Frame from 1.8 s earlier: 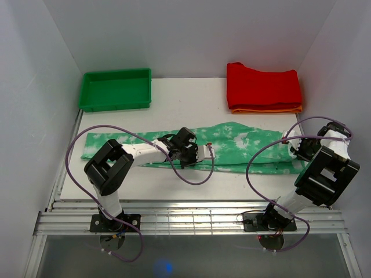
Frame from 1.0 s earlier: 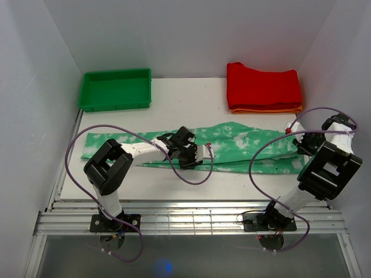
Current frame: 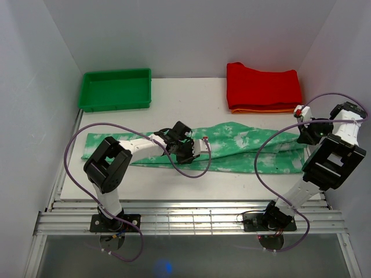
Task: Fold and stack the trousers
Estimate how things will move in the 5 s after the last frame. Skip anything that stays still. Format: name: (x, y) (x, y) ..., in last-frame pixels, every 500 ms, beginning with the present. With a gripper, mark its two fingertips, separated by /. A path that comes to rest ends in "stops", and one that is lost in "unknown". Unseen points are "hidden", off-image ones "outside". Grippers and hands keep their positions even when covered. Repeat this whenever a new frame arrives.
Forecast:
green tie-dye trousers: (209, 149) (209, 149) (204, 152) (204, 154) (203, 156) (203, 156) (203, 156) (203, 156) (205, 155) stops
robot's left gripper: (191, 160)/(192, 163) (188, 150)/(188, 150) (183, 165)/(183, 165) (183, 166)/(183, 166) (178, 171)/(178, 171) (180, 169)/(181, 176) (179, 154)/(182, 167) (169, 155)/(176, 162) (140, 145)/(149, 147) (82, 149)/(95, 145) (85, 160)/(96, 155)
robot's right gripper: (298, 141)/(298, 140) (300, 139)/(301, 138) (293, 165)/(293, 165) (296, 158)/(296, 157) (289, 178)/(289, 177) (300, 170)/(303, 154) (298, 154)/(305, 147) (288, 177)/(295, 176) (297, 167)/(308, 165) (275, 154)/(285, 147) (274, 166)/(283, 159)

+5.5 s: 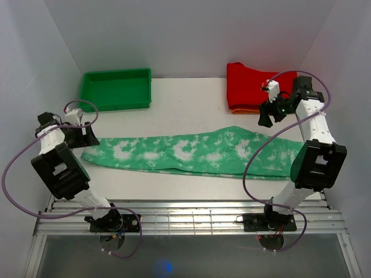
green tie-dye trousers: (208, 155) (209, 155) (210, 155) (210, 155) (210, 157) (210, 158) (210, 156) (210, 159) (218, 160) stops
robot's left gripper: (87, 145)/(100, 143) (185, 135)/(188, 146) (225, 165)/(225, 174) (220, 176)/(220, 176) (219, 179)/(219, 179) (219, 180)/(219, 180) (220, 183)/(220, 183) (219, 185)/(219, 186) (177, 143)/(184, 148) (98, 145)/(108, 141) (91, 147)/(102, 145)
robot's right gripper: (258, 124)/(268, 115) (229, 120)/(236, 113) (229, 123)/(237, 117) (236, 129)/(243, 123) (226, 130)/(232, 127) (229, 130)/(229, 130) (225, 122)/(232, 115) (250, 138)/(251, 136) (270, 153)/(273, 151) (259, 143)/(269, 134) (265, 150)/(277, 140)

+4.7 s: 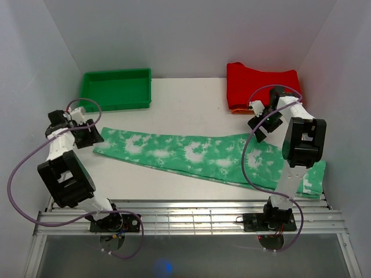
green tie-dye trousers: (220, 160) (220, 160) (221, 160) (184, 152) (186, 150) (194, 152) (196, 153) stops
robot's left gripper: (94, 144)/(104, 140) (91, 146)/(102, 144) (106, 144)/(106, 144) (71, 130)/(71, 130) (110, 120)/(110, 120) (149, 143)/(149, 143) (163, 144)/(163, 144) (168, 147)/(171, 147) (157, 136)/(163, 136) (125, 137)/(129, 135) (123, 135)/(127, 133)
robot's right gripper: (259, 142)/(270, 133) (265, 153)/(277, 143) (268, 168)/(279, 160) (263, 144)/(275, 136) (259, 149)/(270, 142) (260, 150)/(271, 143) (260, 150)/(272, 144) (261, 151)/(272, 145) (253, 140)/(263, 135) (190, 128)/(196, 122) (178, 147)/(188, 146)

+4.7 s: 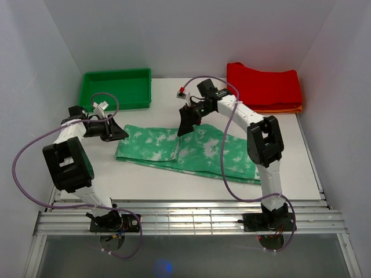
robot's left gripper: (125, 137)/(128, 135) (122, 135)/(127, 132) (122, 135)/(126, 133) (121, 135)/(126, 133) (124, 133)/(127, 131) (134, 142)/(136, 139) (131, 139)/(134, 136) (128, 155)/(130, 151) (126, 131)/(128, 129) (135, 131)/(137, 127) (103, 132)/(111, 126)
robot's right gripper: (178, 135)/(183, 129) (177, 147)/(187, 148) (170, 146)/(180, 150) (176, 150)/(176, 150) (181, 149)/(181, 149) (183, 154)/(183, 154) (183, 154)/(183, 154) (184, 154)/(184, 154) (184, 154)/(185, 154) (184, 154)/(185, 154) (205, 140)/(215, 138)

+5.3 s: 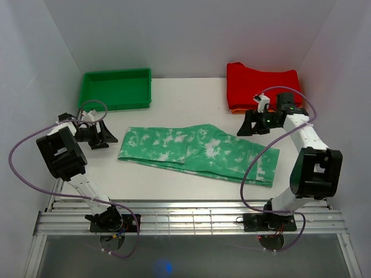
green tie-dye trousers: (199, 153) (199, 153) (192, 151) (178, 144) (184, 144) (195, 149) (198, 151) stops
robot's left gripper: (109, 145)/(117, 140) (125, 147)/(129, 143) (121, 142)/(121, 142) (113, 117)/(113, 117) (142, 114)/(142, 114) (193, 132)/(193, 132) (218, 152)/(218, 152) (229, 152)/(229, 152) (234, 158)/(234, 158) (230, 157)/(237, 156) (192, 126)/(200, 124)
robot's right gripper: (237, 134)/(249, 133) (273, 153)/(285, 159) (268, 155)/(279, 162) (255, 154)/(264, 162) (238, 161)/(240, 164) (235, 160)/(235, 160) (231, 159)/(232, 159) (229, 159)/(230, 159) (229, 159)/(229, 159) (230, 158)/(232, 159) (248, 140)/(257, 143)

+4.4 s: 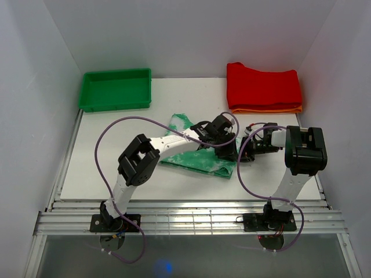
green tie-dye trousers: (198, 148) (198, 148) (198, 148) (198, 148) (198, 144) (198, 143) (199, 141) stops
robot's left gripper: (233, 160)/(239, 159) (208, 138)/(217, 136) (177, 126)/(180, 123) (177, 134)/(180, 129) (173, 127)/(175, 124) (170, 150)/(173, 146) (169, 116)/(177, 129) (203, 137)/(204, 156) (216, 160)/(217, 173) (218, 159)/(218, 163) (218, 158)/(218, 164)
robot's right gripper: (229, 159)/(230, 160) (244, 146)/(251, 149) (216, 142)/(221, 140) (211, 164)/(216, 166) (217, 155)/(221, 153) (220, 169)/(223, 171) (228, 143)/(237, 136) (247, 137)/(261, 137) (244, 152)/(253, 161) (242, 149)/(248, 161) (241, 149)/(247, 160)

